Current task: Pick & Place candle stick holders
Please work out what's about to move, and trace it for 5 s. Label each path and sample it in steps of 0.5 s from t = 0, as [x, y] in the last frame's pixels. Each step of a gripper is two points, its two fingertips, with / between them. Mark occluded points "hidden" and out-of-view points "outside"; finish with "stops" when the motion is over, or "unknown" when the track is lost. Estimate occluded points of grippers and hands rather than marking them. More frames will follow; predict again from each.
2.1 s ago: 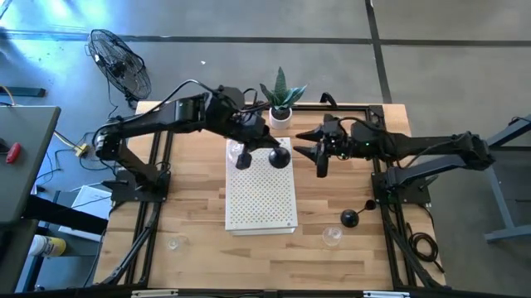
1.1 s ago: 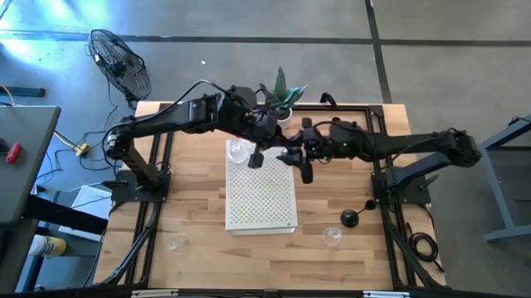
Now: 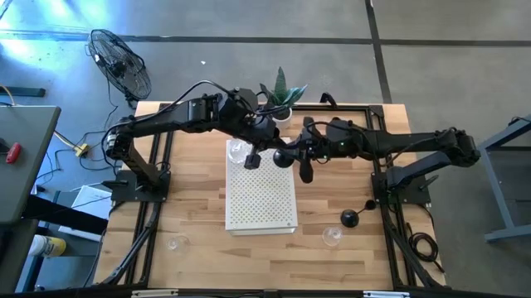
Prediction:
black candlestick holder: [278, 142] [278, 142] [278, 141] [279, 139] [279, 138] [282, 137] [291, 135] [317, 132] [305, 140] [287, 138] [277, 142]
robot's left gripper: [286, 148]/[285, 149] [286, 146]/[285, 149] [284, 135]/[283, 139] [283, 128]/[283, 133] [282, 130]/[282, 135] [278, 116]/[279, 132] [262, 111]/[265, 131] [227, 102]/[231, 122] [225, 104]/[228, 123] [229, 109]/[232, 128] [228, 111]/[230, 129]
robot's right gripper: [278, 150]/[279, 148] [279, 148]/[279, 147] [279, 146]/[279, 146] [279, 145]/[280, 144] [279, 145]/[279, 145] [280, 144]/[280, 144] [288, 140]/[288, 140] [314, 137]/[314, 137] [304, 146]/[304, 146] [283, 141]/[283, 141] [275, 147]/[276, 147]

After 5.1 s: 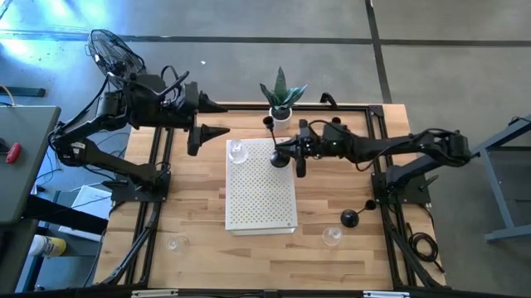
robot's left gripper: [229, 110]/[231, 129] [229, 110]/[231, 129] [228, 108]/[231, 127] [228, 108]/[231, 127] [228, 109]/[231, 127] [228, 110]/[230, 128] [228, 110]/[230, 129] [228, 110]/[230, 129] [226, 114]/[228, 132] [222, 120]/[224, 138] [222, 119]/[224, 138]
robot's right gripper: [274, 148]/[274, 147] [273, 143]/[273, 143] [274, 142]/[274, 142] [274, 146]/[274, 145] [274, 146]/[274, 146] [273, 149]/[274, 142] [273, 150]/[274, 140] [280, 150]/[281, 139] [300, 152]/[300, 140] [333, 162]/[334, 154] [329, 145]/[337, 139]

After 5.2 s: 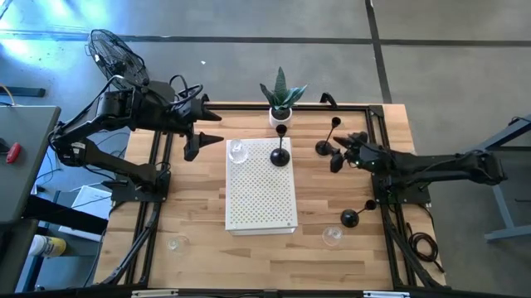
black candlestick holder: [328, 138] [328, 138] [328, 138] [328, 138] [328, 138] [327, 138] [326, 130] [333, 119] [331, 136] [306, 168] [294, 169]
robot's left gripper: [222, 119]/[224, 138] [222, 119]/[225, 137] [227, 117]/[230, 136] [233, 116]/[236, 135] [232, 116]/[235, 135] [233, 116]/[235, 136] [232, 117]/[234, 136] [231, 118]/[233, 137] [233, 123]/[233, 142] [236, 130]/[234, 149] [237, 132]/[234, 150]
robot's right gripper: [325, 144]/[332, 138] [330, 139]/[338, 133] [327, 138]/[335, 132] [323, 137]/[330, 130] [322, 134]/[330, 128] [324, 130]/[327, 128] [323, 121]/[323, 121] [323, 106]/[323, 105] [329, 130]/[329, 130] [298, 164]/[298, 164] [285, 167]/[285, 167]

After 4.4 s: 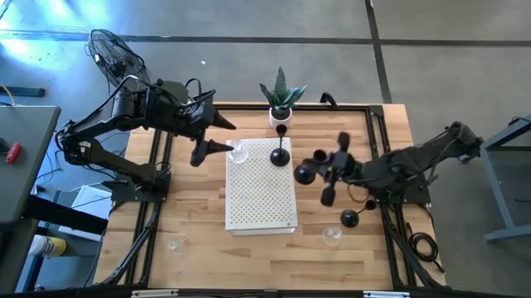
black candlestick holder: [309, 168] [295, 170] [290, 169] [285, 167] [280, 166] stops
robot's left gripper: [236, 129]/[234, 148] [237, 131]/[235, 150] [236, 132]/[234, 151] [239, 137]/[236, 155] [235, 138]/[232, 157] stops
robot's right gripper: [303, 161]/[303, 160] [287, 164]/[287, 164] [279, 171]/[279, 171] [271, 160]/[271, 159] [272, 157]/[272, 157] [272, 158]/[272, 158] [269, 161]/[269, 161] [270, 164]/[271, 162] [269, 168]/[271, 159] stops

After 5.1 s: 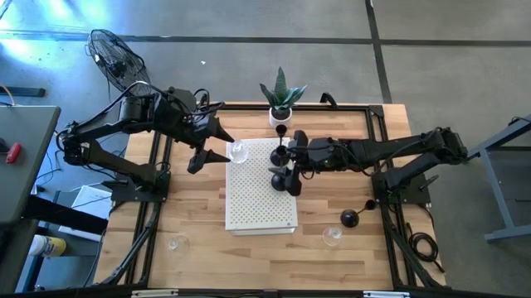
robot's left gripper: [234, 142]/[230, 160] [232, 147]/[227, 165] [230, 147]/[226, 165] [230, 147]/[225, 165] [230, 147]/[225, 165] [228, 151]/[222, 169] [223, 164]/[214, 180] [203, 172]/[198, 186] [181, 191]/[183, 204] [168, 200]/[168, 216] [168, 210]/[170, 226]
robot's right gripper: [269, 168]/[272, 157] [270, 168]/[272, 157] [274, 168]/[276, 156] [275, 172]/[277, 160] [279, 178]/[280, 167] [286, 180]/[288, 169] [308, 167]/[312, 157] [311, 162]/[316, 152] [312, 161]/[317, 151] [307, 162]/[311, 150] [315, 155]/[319, 144]

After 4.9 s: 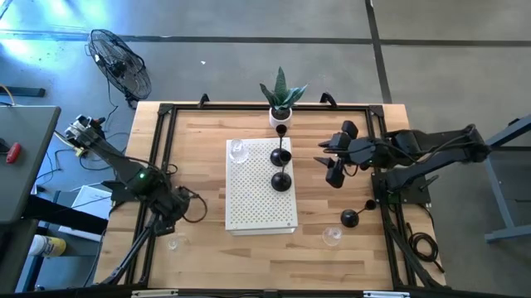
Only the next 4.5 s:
clear glass candlestick holder: [178, 243] [178, 243] [178, 243] [178, 243] [178, 243] [178, 243] [178, 243] [172, 240] [177, 228] [197, 199]
robot's left gripper: [168, 210]/[170, 226] [168, 218]/[167, 234] [170, 230]/[167, 248] [176, 224]/[175, 241] [170, 227]/[170, 244] [174, 228]/[174, 245] [178, 237]/[178, 240] [168, 239]/[168, 241] [164, 225]/[164, 226] [194, 194]/[194, 195]
robot's right gripper: [313, 157]/[318, 146] [316, 153]/[320, 142] [317, 154]/[322, 143] [318, 155]/[322, 143] [318, 155]/[322, 143] [317, 157]/[321, 146] [317, 157]/[321, 146] [318, 158]/[322, 146] [320, 162]/[323, 151] [321, 167]/[324, 155]

